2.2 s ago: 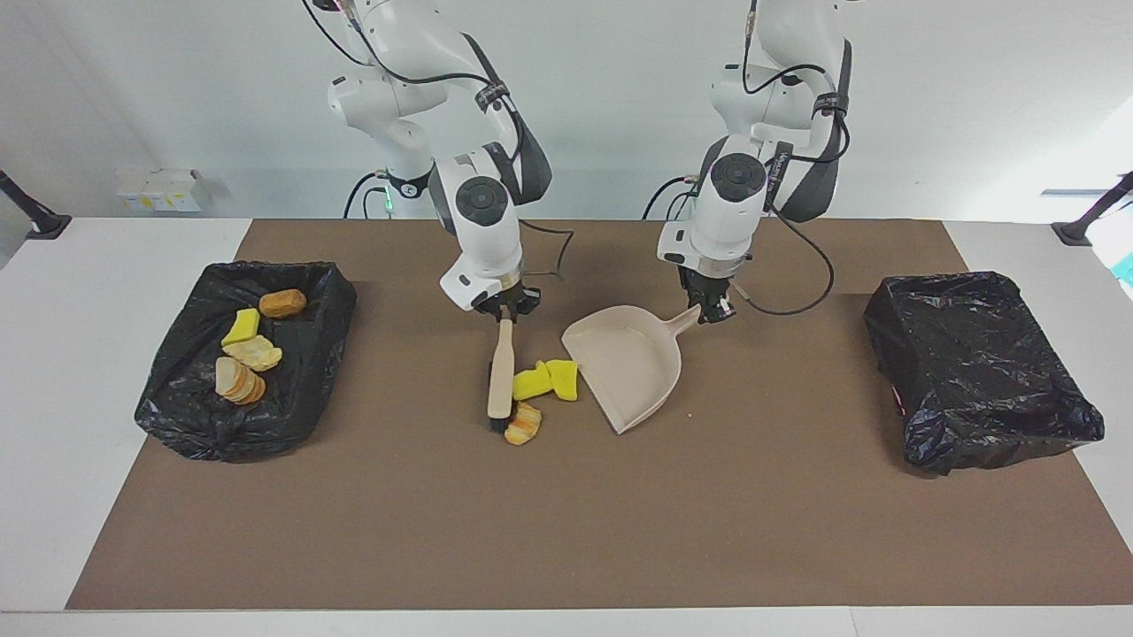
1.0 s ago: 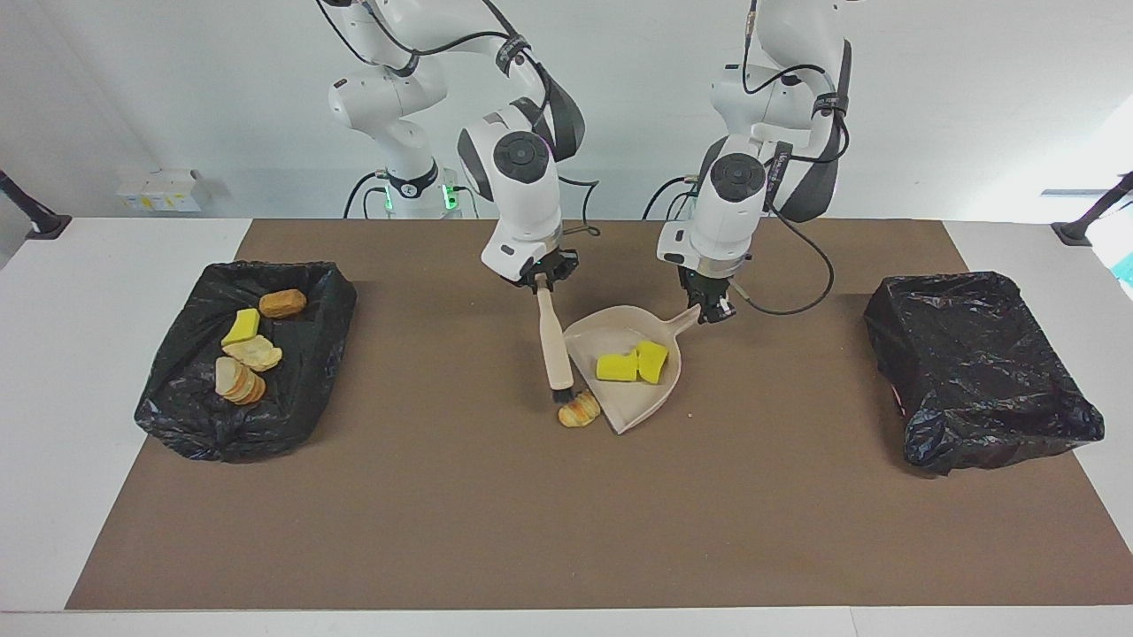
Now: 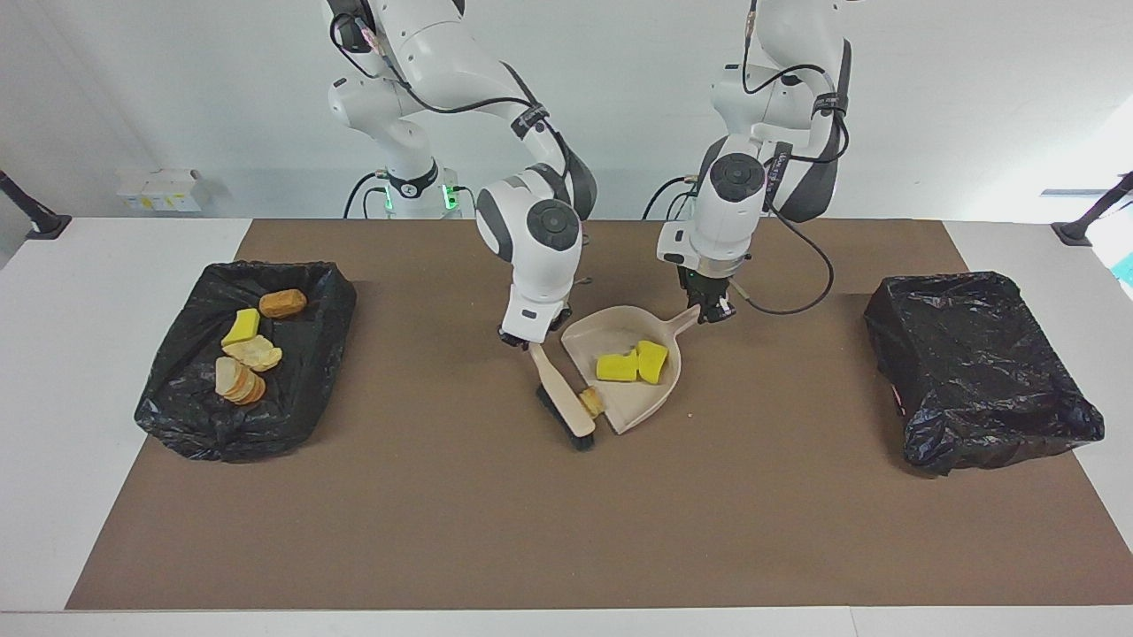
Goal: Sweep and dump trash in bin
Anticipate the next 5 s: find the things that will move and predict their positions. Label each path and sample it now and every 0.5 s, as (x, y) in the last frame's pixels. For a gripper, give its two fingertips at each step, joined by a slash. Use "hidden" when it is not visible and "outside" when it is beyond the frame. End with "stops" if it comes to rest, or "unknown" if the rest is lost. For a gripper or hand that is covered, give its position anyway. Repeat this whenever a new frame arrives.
beige hand brush: (561, 393) (577, 372) (586, 359) (548, 326) (561, 296) (587, 282) (600, 280) (615, 278) stops
beige dustpan: (628, 361) (628, 361) (628, 361) (652, 377) (742, 378) (817, 372) (922, 346) (1048, 316) (1073, 312) (1066, 317) (1064, 318)
yellow sponge piece: (616, 366) (614, 349) (609, 335) (625, 355) (704, 364) (773, 363) (880, 332) (1007, 294) (1012, 304) (986, 319) (972, 328)
yellow sponge piece: (651, 359) (648, 354) (648, 354) (670, 366) (752, 364) (819, 357) (933, 330) (1069, 297) (1077, 306) (1057, 317) (1048, 320)
small bread piece: (588, 403) (604, 375) (611, 359) (635, 383) (725, 392) (799, 389) (901, 361) (1022, 327) (1001, 346) (956, 359) (947, 361)
robot's left gripper: (693, 311)/(702, 322) (692, 310)/(702, 322) (687, 309)/(698, 319) (703, 312)/(718, 321) (788, 293)/(806, 300) (912, 269)/(931, 274) (1038, 240)/(1060, 245) outside outside outside outside
robot's right gripper: (524, 348)/(536, 343) (544, 327)/(554, 320) (494, 316)/(506, 310) (500, 260)/(514, 257) (547, 243)/(560, 242) (593, 233)/(605, 232) (605, 245)/(617, 245) (588, 237)/(630, 238) (544, 230)/(592, 226) (462, 232)/(515, 217) (343, 245)/(403, 232)

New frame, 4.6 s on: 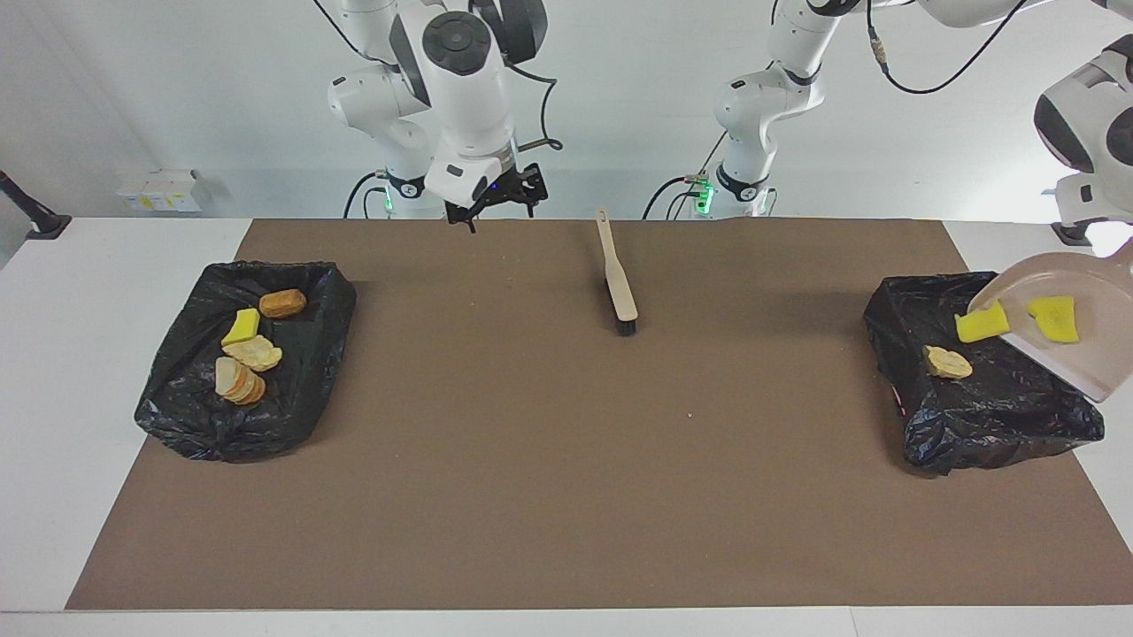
beige dustpan: (1064, 318) (1064, 318) (1087, 331) (1104, 333) (1029, 353) (1004, 353) (964, 355) (883, 359) (788, 364) (720, 374) (649, 393)
yellow sponge piece: (981, 322) (970, 329) (974, 347) (991, 357) hidden hidden hidden (991, 357) stops
yellow sponge piece: (1053, 318) (1046, 320) (1029, 346) (1034, 418) stops
robot's left gripper: outside outside outside outside (1091, 252)/(1115, 261) (1095, 246)/(1119, 256) (1037, 260)/(1059, 271) (916, 262)/(937, 268) (783, 268)/(803, 271) (672, 291)/(690, 292) (606, 338)/(622, 339)
robot's right gripper: (439, 236)/(493, 221) (324, 244)/(384, 233) (255, 245)/(319, 240) (218, 248)/(284, 244) (245, 236)/(310, 236) stops

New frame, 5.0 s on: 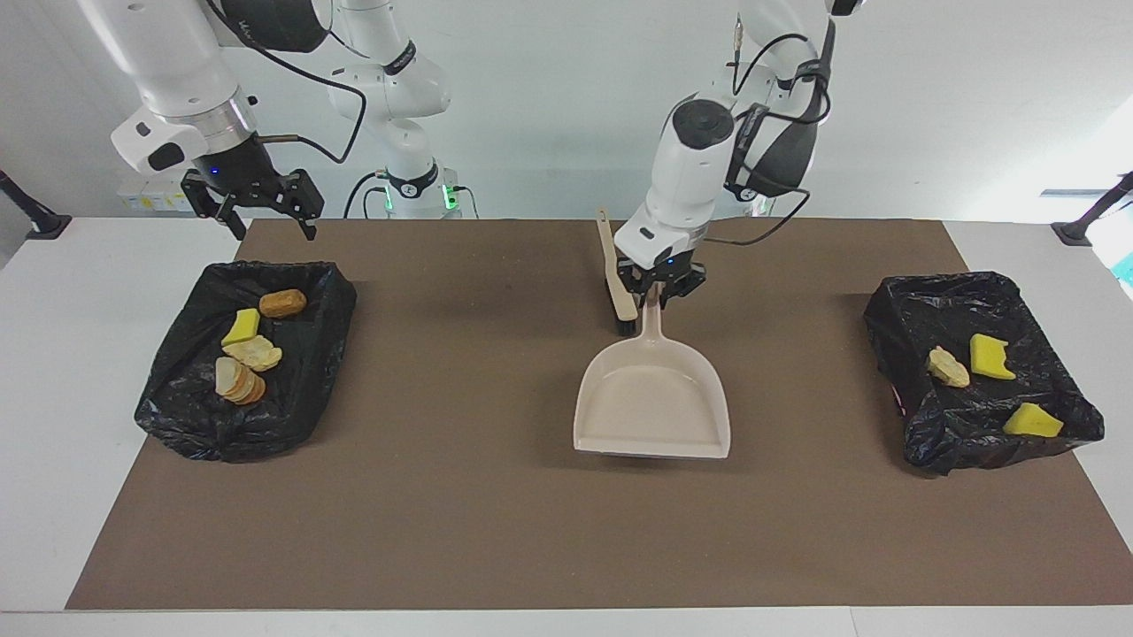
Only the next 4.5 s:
beige dustpan: (651, 391) (609, 421) stops
robot's left gripper: (606, 336)/(623, 338) (599, 340)/(615, 341) (598, 342)/(614, 344) (589, 341)/(631, 342) (653, 318)/(704, 314) (759, 282)/(812, 282) (826, 270)/(882, 276) (883, 239)/(948, 243) (884, 214)/(949, 212) (873, 219)/(935, 218)

